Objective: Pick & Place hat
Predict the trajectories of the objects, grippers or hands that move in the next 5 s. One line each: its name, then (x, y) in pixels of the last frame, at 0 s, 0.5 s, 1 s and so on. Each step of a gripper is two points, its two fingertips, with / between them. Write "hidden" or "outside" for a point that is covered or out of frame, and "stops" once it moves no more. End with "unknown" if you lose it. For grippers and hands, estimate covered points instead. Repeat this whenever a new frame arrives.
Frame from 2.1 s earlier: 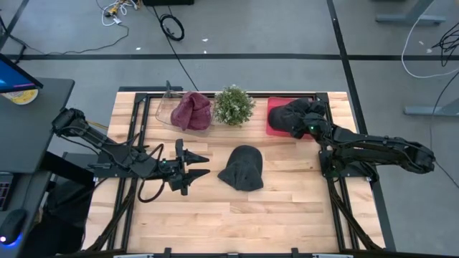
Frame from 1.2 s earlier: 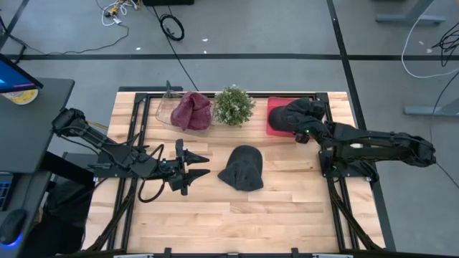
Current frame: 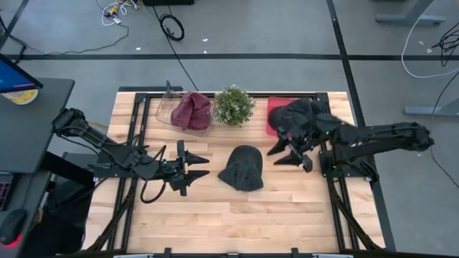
robot's left gripper: (209, 162)/(209, 171) (207, 169)/(206, 179) stops
robot's right gripper: (274, 163)/(268, 154) (257, 178)/(254, 170) (238, 188)/(237, 178) (242, 188)/(239, 178) (242, 188)/(239, 180) (246, 173)/(246, 173) (241, 183)/(240, 178) (238, 189)/(237, 171) (237, 189)/(237, 175) (240, 183)/(240, 182) (245, 173)/(245, 173)

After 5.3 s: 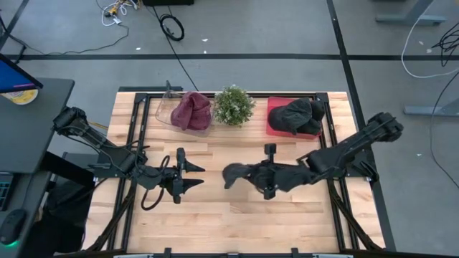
dark gray baseball cap: (242, 176) (239, 181) (236, 187) (234, 193) (230, 187) (226, 182) (225, 182) (225, 174) (225, 162) (224, 153) (222, 149)
robot's left gripper: (205, 171)/(203, 181) (205, 173)/(203, 183) (207, 173)/(205, 183) (209, 174)/(207, 184) (213, 169)/(211, 180) (213, 171)/(210, 182) (212, 172)/(212, 172) (210, 163)/(210, 164) (205, 155)/(205, 155) (203, 149)/(203, 149) (201, 145)/(201, 146)
robot's right gripper: (248, 168)/(248, 168) (249, 170)/(249, 170) (249, 176)/(249, 176) (251, 179)/(251, 179) (245, 171)/(245, 171) (241, 166)/(241, 166) (237, 166)/(237, 164) (237, 167)/(238, 148) (249, 150)/(260, 128) (268, 137)/(279, 123) (256, 137)/(260, 129)

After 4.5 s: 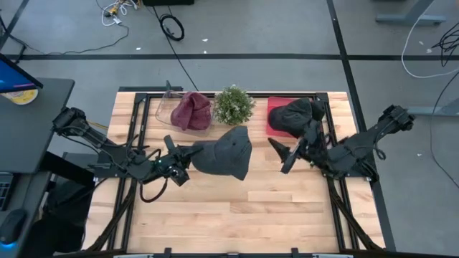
dark gray baseball cap: (224, 153) (222, 149) (222, 148) (223, 148) (228, 136) (275, 113) (289, 107) (290, 111) (290, 115) stops
robot's left gripper: (203, 149)/(203, 149) (201, 145)/(201, 146) (201, 144)/(201, 144) (202, 144)/(202, 144) (200, 140)/(201, 144) (194, 132)/(199, 141) stops
robot's right gripper: (268, 137)/(279, 123) (256, 137)/(260, 129) (235, 137)/(237, 131) (231, 132)/(231, 130) (236, 125)/(236, 125) (275, 103)/(275, 103) (287, 98)/(287, 98) (286, 98)/(286, 98) (283, 105)/(283, 105) (285, 107)/(285, 107) (288, 108)/(288, 108)

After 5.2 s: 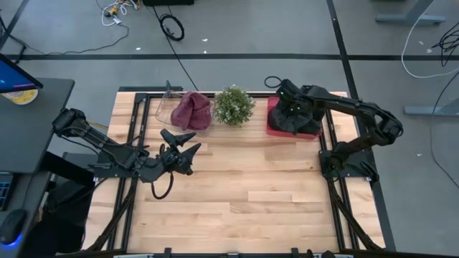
dark gray baseball cap: (291, 115) (303, 118) (300, 117) stops
robot's right gripper: (286, 112)/(287, 112) (295, 117)/(295, 117) (289, 117)/(290, 117) (288, 118)/(295, 117) (294, 114)/(304, 112) (308, 122)/(311, 120) (289, 128)/(289, 128) (287, 149)/(287, 149) (293, 156)/(293, 156) (295, 151)/(295, 151) (293, 150)/(293, 150)

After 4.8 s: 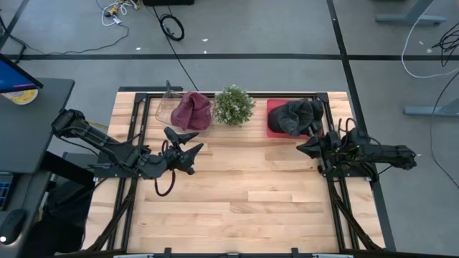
robot's left gripper: (199, 133)/(203, 144) (199, 133)/(203, 144) (200, 136)/(204, 146) (204, 147)/(206, 153) (198, 142)/(198, 142) (184, 139)/(184, 139) (179, 140)/(179, 140) (181, 150)/(181, 150) stops
robot's right gripper: (297, 148)/(297, 148) (290, 153)/(290, 153) (286, 154)/(286, 154) stops

